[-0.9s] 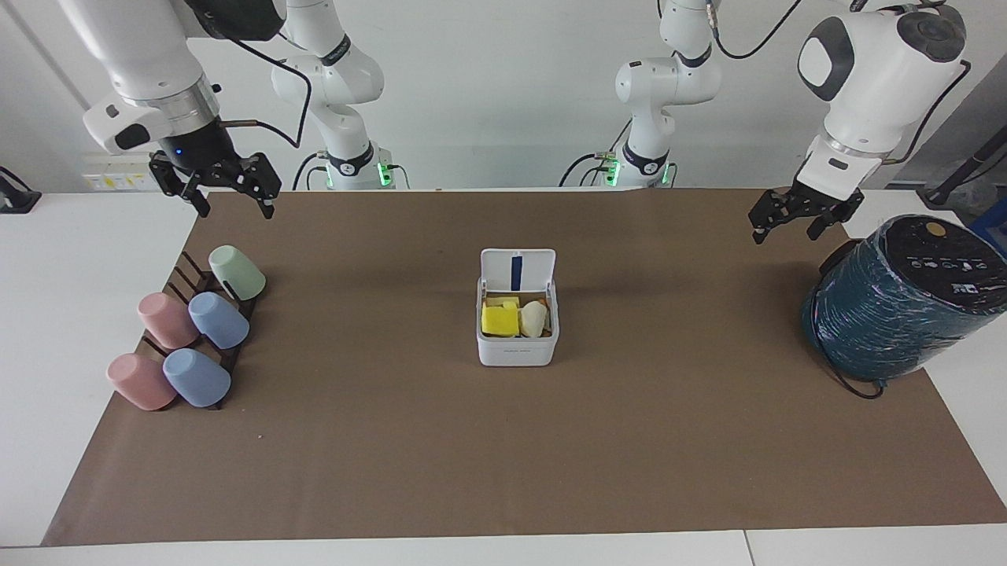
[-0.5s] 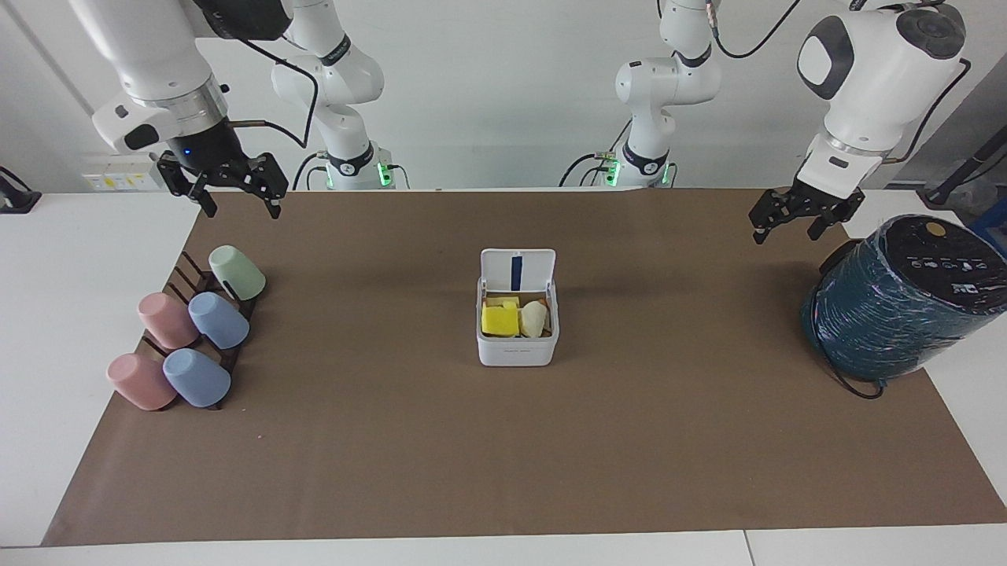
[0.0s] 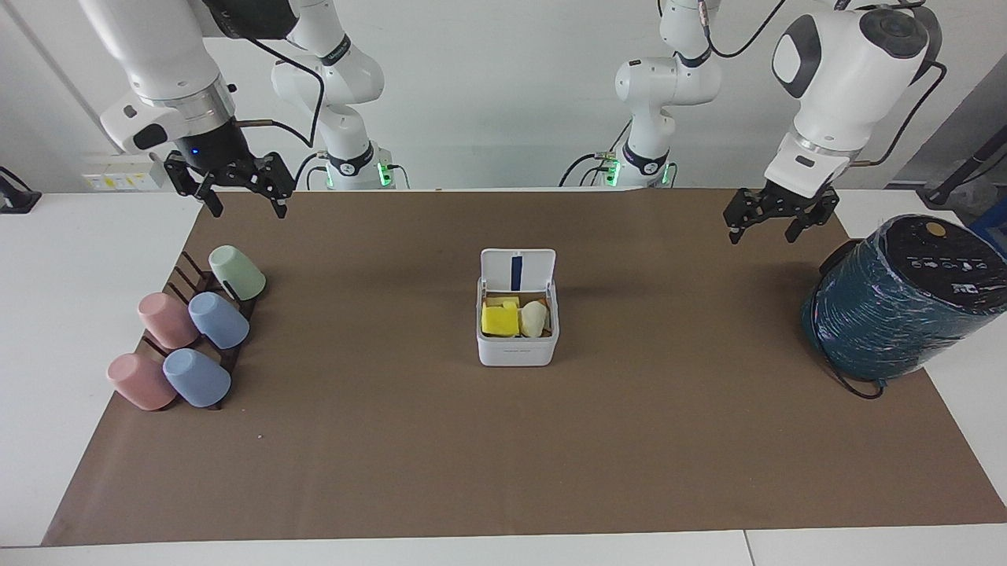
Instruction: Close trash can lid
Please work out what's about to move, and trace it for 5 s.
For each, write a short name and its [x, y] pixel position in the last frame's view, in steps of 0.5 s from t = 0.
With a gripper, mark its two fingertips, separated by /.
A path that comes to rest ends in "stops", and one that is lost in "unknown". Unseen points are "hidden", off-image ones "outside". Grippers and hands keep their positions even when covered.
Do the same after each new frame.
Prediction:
white trash can lid: [518, 270] [518, 270] [518, 270] [518, 272] [517, 280] [516, 288] [516, 300] stops
robot's left gripper: [734, 240]/[786, 238] [659, 245]/[696, 246] [591, 244]/[592, 244] [540, 238]/[540, 238] [520, 271]/[520, 271] [528, 296]/[528, 296] [520, 322]/[521, 322] [517, 330]/[518, 330] [518, 328]/[518, 328] [568, 290]/[579, 289] [655, 287]/[700, 285]

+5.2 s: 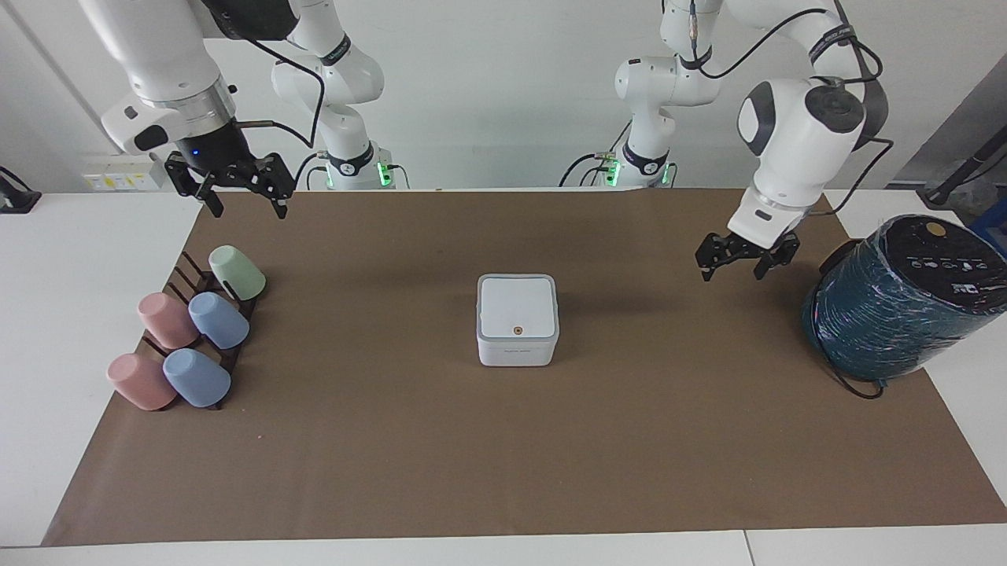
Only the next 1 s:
robot's left gripper: [705, 279]/[753, 277] [762, 236]/[813, 231] [785, 205]/[838, 199]

